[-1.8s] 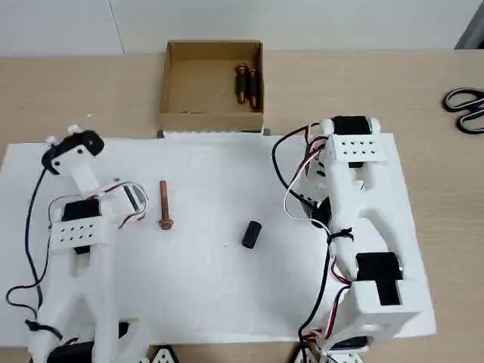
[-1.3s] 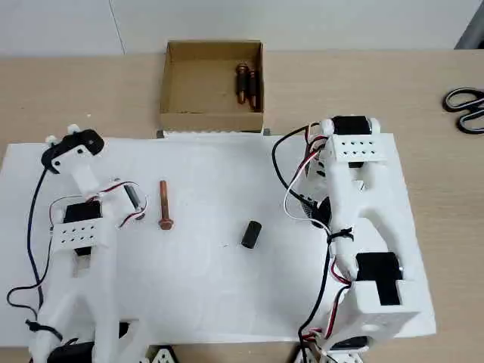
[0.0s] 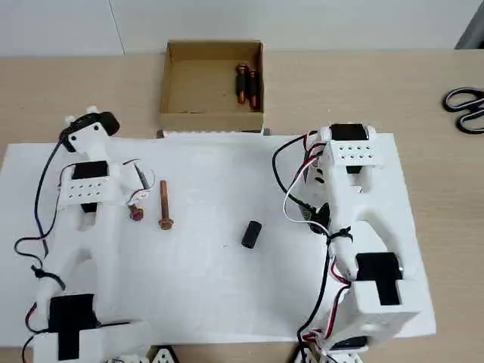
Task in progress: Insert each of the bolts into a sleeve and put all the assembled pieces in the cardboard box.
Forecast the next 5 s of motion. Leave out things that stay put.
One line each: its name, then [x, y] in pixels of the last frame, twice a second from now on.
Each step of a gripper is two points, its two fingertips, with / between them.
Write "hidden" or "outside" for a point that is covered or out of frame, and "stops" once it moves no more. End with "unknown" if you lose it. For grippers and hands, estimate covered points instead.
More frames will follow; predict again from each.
copper bolt: [129, 197] [132, 196] [125, 193] [123, 181] [123, 188] [123, 196] stops
left gripper: [125, 206]/[141, 197] [131, 205]/[141, 201] [126, 203]/[135, 196] [125, 189]/[133, 179] [116, 188]/[131, 174] [107, 188]/[129, 169] [99, 183]/[122, 172] [95, 175]/[110, 187] [101, 181]/[107, 200] [111, 188]/[113, 208] [124, 190]/[125, 214]

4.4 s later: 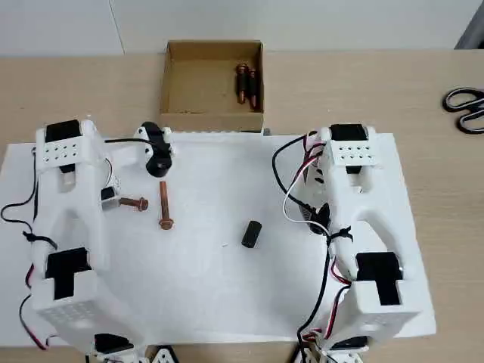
copper bolt: [124, 201] [124, 199] [125, 198] [123, 201] [122, 203] [119, 205] [113, 206] [118, 207] [123, 207] [124, 213] [126, 211]
left gripper: [108, 188]/[110, 207] [121, 189]/[123, 213] [132, 191]/[133, 217] [133, 191]/[134, 215] [134, 192]/[135, 214] [133, 195]/[133, 217] [127, 196]/[128, 215] [130, 195]/[131, 211] [136, 197]/[137, 211] [136, 205]/[138, 217] [138, 204]/[140, 214]

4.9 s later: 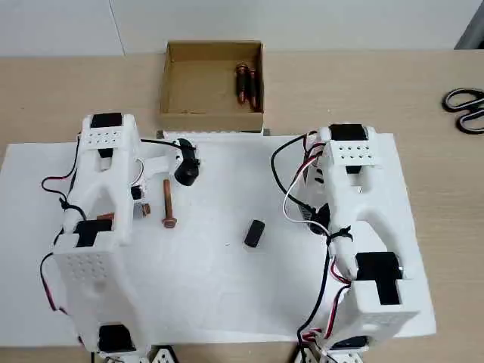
copper bolt: [124, 213] [132, 203] hidden [110, 139] [133, 146] [160, 159] [178, 174] [186, 195] [188, 205] [193, 210] [196, 213]
black sleeve: [320, 221] [320, 221] [309, 196] [310, 175] hidden hidden hidden hidden hidden hidden hidden
left gripper: [136, 206]/[138, 216] [144, 195]/[146, 206] [137, 167]/[145, 174] [109, 126]/[121, 126] [118, 126]/[131, 121] [142, 143]/[156, 137] [159, 163]/[175, 156] [166, 184]/[183, 176] [168, 195]/[186, 187] [174, 199]/[192, 191] [177, 200]/[195, 193]
right gripper: [310, 219]/[329, 223] [310, 219]/[329, 223] [298, 195]/[319, 197] [299, 178]/[321, 177] [286, 192]/[306, 186] [267, 205]/[285, 197] [246, 218]/[264, 209] [223, 232]/[240, 222] [208, 244]/[225, 233] [204, 246]/[220, 235] [202, 247]/[219, 235]

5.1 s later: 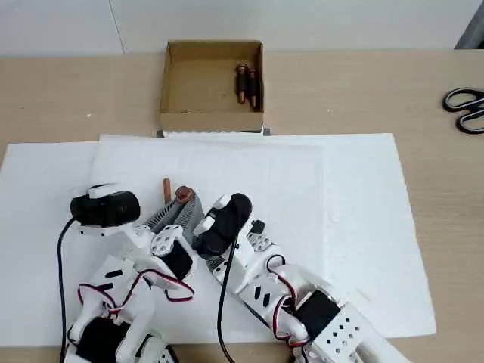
copper bolt: [196, 213] [199, 219] [209, 231] [215, 231] [221, 232] [229, 221] [244, 167] [259, 113] [268, 81] hidden hidden
left gripper: [177, 200]/[195, 193] [181, 207]/[197, 201] [192, 220]/[208, 222] [176, 217]/[192, 217] [161, 213]/[176, 212] [148, 211]/[162, 209] [145, 213]/[159, 212] [143, 215]/[157, 214] stops
right gripper: [202, 247]/[219, 235] [200, 247]/[217, 235] [203, 243]/[220, 232] [209, 242]/[225, 232] [214, 242]/[231, 231] [222, 230]/[238, 220] [236, 175]/[253, 167] [251, 120]/[268, 114] [250, 89]/[267, 84] [228, 93]/[244, 89] [224, 106]/[245, 99]

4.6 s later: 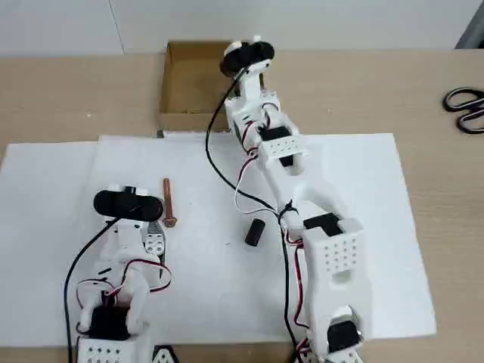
black sleeve: [255, 233] [255, 233] [255, 233] [255, 233] [255, 233] [255, 233] [255, 233] [255, 233] [255, 233] [254, 232] [258, 215]
right gripper: [226, 95]/[244, 90] [224, 108]/[246, 101] [224, 131]/[249, 124] [234, 194]/[256, 189] [240, 220]/[264, 217] [243, 228]/[267, 226] [244, 233]/[267, 234] [242, 229]/[266, 231] [243, 231]/[265, 234] [245, 232]/[263, 233] [249, 215]/[267, 215]

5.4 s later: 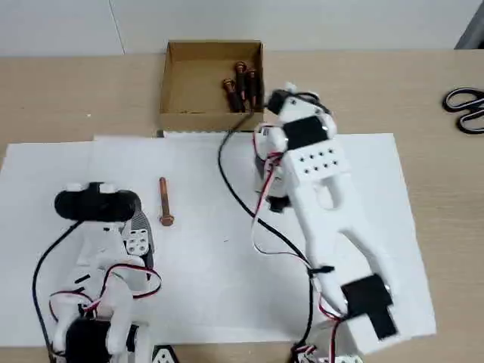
copper bolt: [165, 203] [165, 203] [165, 203] [164, 202] [164, 202] [162, 201] [155, 195] [136, 179] [137, 188] [140, 192] [142, 194]
black sleeve: [278, 200] [315, 229] [327, 244] [330, 247] [332, 249] [333, 250] [333, 250] [332, 251] [331, 254] stops
left gripper: [121, 210]/[138, 207] [123, 179]/[146, 173] [147, 197]/[168, 188] [152, 202]/[169, 196] [156, 208]/[171, 203] [160, 211]/[170, 207] [158, 206]/[165, 197] [145, 188]/[147, 176] [138, 192]/[140, 176] [126, 184]/[145, 156] [121, 174]/[152, 150]
right gripper: [268, 200]/[288, 199] [305, 226]/[324, 230] [318, 240]/[337, 245] [320, 242]/[339, 248] [322, 244]/[341, 250] [323, 246]/[343, 252] [323, 246]/[343, 252] [323, 246]/[342, 252] [321, 250]/[341, 256] stops

